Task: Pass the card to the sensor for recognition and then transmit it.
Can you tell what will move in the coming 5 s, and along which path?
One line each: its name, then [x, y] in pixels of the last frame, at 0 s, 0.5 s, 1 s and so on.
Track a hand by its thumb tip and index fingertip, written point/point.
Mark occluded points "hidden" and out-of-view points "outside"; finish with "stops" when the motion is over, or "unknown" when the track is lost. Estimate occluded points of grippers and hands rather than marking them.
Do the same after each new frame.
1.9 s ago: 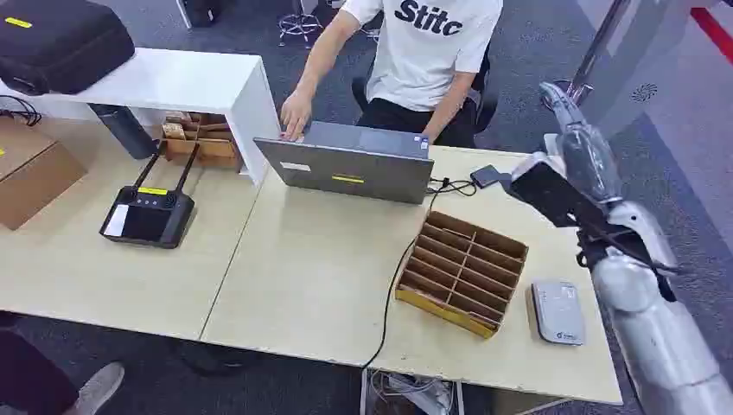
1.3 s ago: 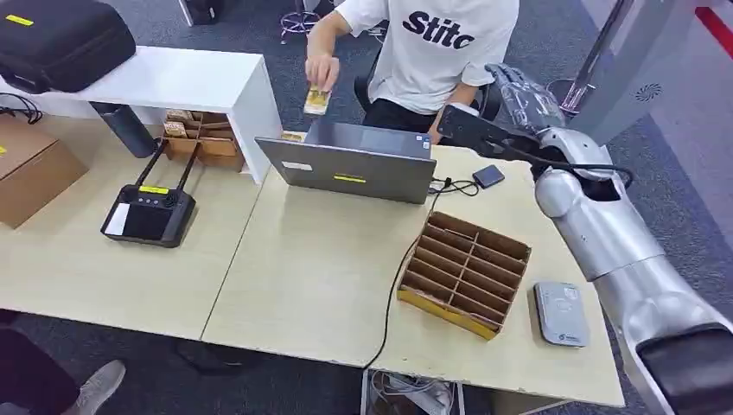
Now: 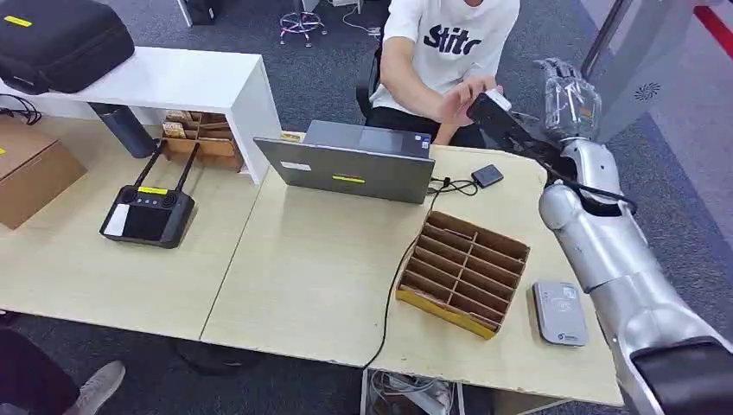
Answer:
yellow printed card: hidden [533, 91] [544, 131] [563, 199] [581, 266] [570, 306] [548, 319] [547, 320] [567, 309] hidden hidden
robot hand: [512, 115]/[538, 62] [532, 102]/[546, 73] [552, 138]/[561, 121] [571, 208]/[582, 193] [589, 277]/[602, 266] [578, 317]/[591, 306] [558, 329]/[571, 319] [556, 330]/[570, 320] [577, 319]/[589, 310] [591, 319]/[602, 307] [596, 321]/[607, 309]
human hand on the left: [476, 104]/[497, 88] [465, 98]/[480, 89] [450, 102]/[459, 99] [432, 115]/[435, 115] [414, 127]/[410, 131] [411, 133]/[405, 138] [418, 132]/[413, 139] [420, 132]/[416, 139] [421, 132]/[418, 139] [421, 132]/[417, 139] [415, 132]/[411, 139]
human hand on the right: [434, 142]/[436, 149] [433, 142]/[435, 149] [432, 141]/[433, 149] [430, 140]/[432, 148] [429, 138]/[430, 147] [420, 132]/[423, 142] stops

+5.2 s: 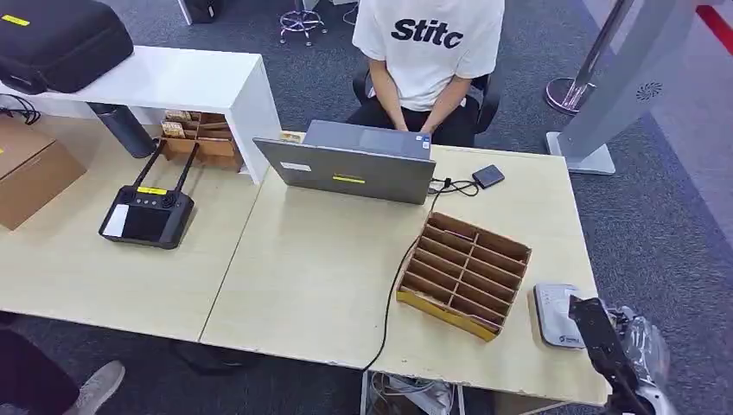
yellow printed card: hidden [602, 273] [580, 191] [527, 100] [483, 124] hidden hidden [292, 133] [293, 136] stops
robot hand: [597, 322]/[608, 311] [608, 284]/[619, 272] [588, 200]/[597, 184] [538, 103]/[543, 83] [490, 118]/[495, 93] [497, 136]/[503, 114] [491, 164]/[513, 118] [485, 191]/[523, 123] [514, 241]/[569, 165] [543, 292]/[605, 216] [528, 317]/[585, 242]
human hand on the left: [411, 132]/[407, 139] [412, 131]/[408, 139] [411, 130]/[405, 138] [408, 130]/[400, 138] [415, 94]/[433, 78] [476, 128]/[488, 131] [402, 127]/[406, 127] [329, 126]/[324, 124] [324, 111]/[316, 114] [369, 110]/[363, 118] [402, 130]/[397, 138]
human hand on the right: [418, 132]/[417, 140] [412, 91]/[409, 100] [433, 62]/[429, 63] [428, 78]/[421, 87] [425, 130]/[427, 140] [424, 130]/[427, 140] [426, 130]/[430, 140] [429, 130]/[432, 141] [428, 131]/[432, 141] [426, 132]/[428, 142] [422, 134]/[423, 143]

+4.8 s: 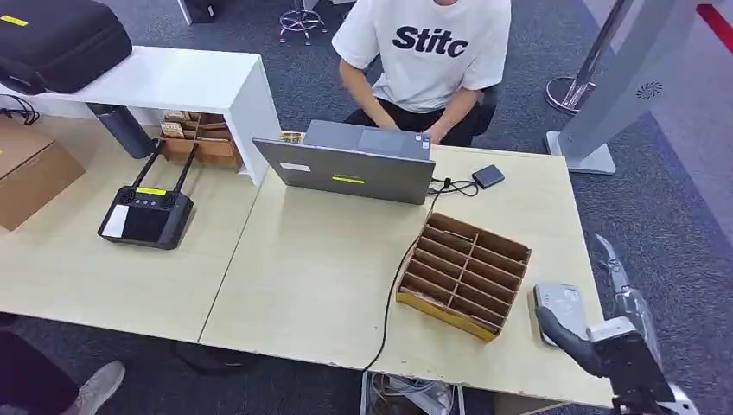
robot hand: [539, 310]/[598, 235] [512, 329]/[565, 253] [501, 335]/[546, 258] [492, 330]/[526, 254] [479, 327]/[510, 257] [476, 331]/[505, 266] [476, 338]/[508, 274] [492, 329]/[506, 293] [502, 322]/[503, 304] [506, 318]/[501, 309] [507, 317]/[500, 311]
human hand on the right: [424, 134]/[425, 143] [420, 134]/[420, 143] [420, 134]/[420, 143] [420, 134]/[420, 143] [420, 134]/[420, 143] [420, 134]/[420, 143] [421, 94]/[413, 104] [460, 172]/[459, 187] [478, 217]/[479, 234] stops

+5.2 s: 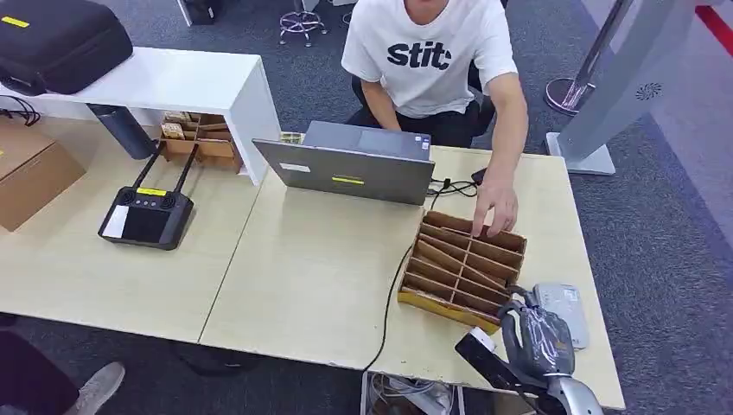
robot hand: [507, 316]/[500, 311] [481, 329]/[518, 260] [488, 325]/[530, 254] [487, 327]/[529, 255] [480, 324]/[522, 257] [475, 313]/[508, 247] [473, 313]/[502, 248] [472, 320]/[499, 256] [472, 322]/[498, 260] [478, 316]/[498, 266] [487, 305]/[499, 274]
human hand on the left: [403, 132]/[399, 139] [403, 132]/[399, 139] [403, 132]/[399, 139] [403, 132]/[399, 139] [405, 131]/[400, 139] [408, 131]/[403, 139] [411, 131]/[405, 139] [408, 130]/[402, 138] [397, 104]/[386, 115] [388, 97]/[377, 110] [383, 109]/[374, 119]
human hand on the right: [479, 220]/[475, 235] [480, 218]/[476, 233] [478, 206]/[484, 222] [477, 191]/[490, 206] [469, 147]/[480, 154] [460, 124]/[469, 130] [457, 127]/[466, 134] [453, 98]/[450, 102] [446, 64]/[439, 61] [439, 61]/[433, 57] [435, 79]/[429, 80]

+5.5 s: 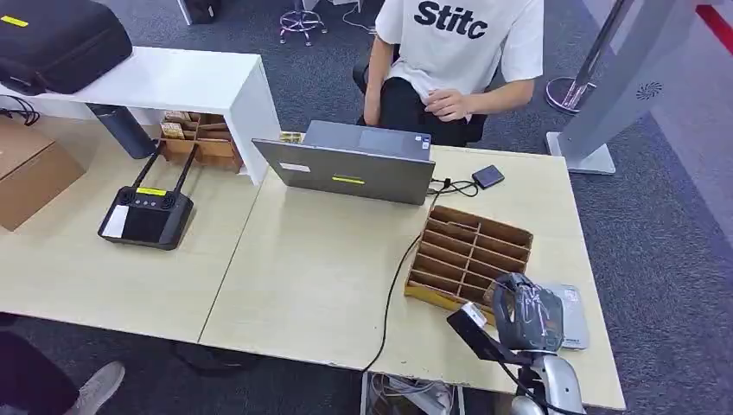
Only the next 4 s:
brown printed card: [500, 298] [503, 291] [535, 228] [540, 154] [537, 81] [523, 78] hidden hidden [377, 76]
robot hand: [497, 293]/[499, 282] [502, 283]/[503, 272] [539, 223]/[540, 211] [542, 148]/[545, 132] [536, 72]/[539, 53] [517, 80]/[515, 62] [506, 89]/[510, 72] [504, 92]/[508, 70] [487, 120]/[530, 42]
human hand on the left: [377, 120]/[372, 128] [375, 120]/[370, 128] [377, 123]/[371, 131] [383, 125]/[373, 131] [388, 126]/[376, 131] [389, 126]/[377, 133] [386, 127]/[374, 134] [386, 127]/[374, 134] [373, 71]/[378, 62]
human hand on the right: [431, 96]/[425, 102] [431, 117]/[426, 125] [442, 135]/[443, 142] [445, 138]/[449, 145] [447, 138]/[450, 144] [465, 97]/[464, 104] [476, 105]/[482, 115] [478, 108]/[487, 114] [384, 71]/[376, 86]

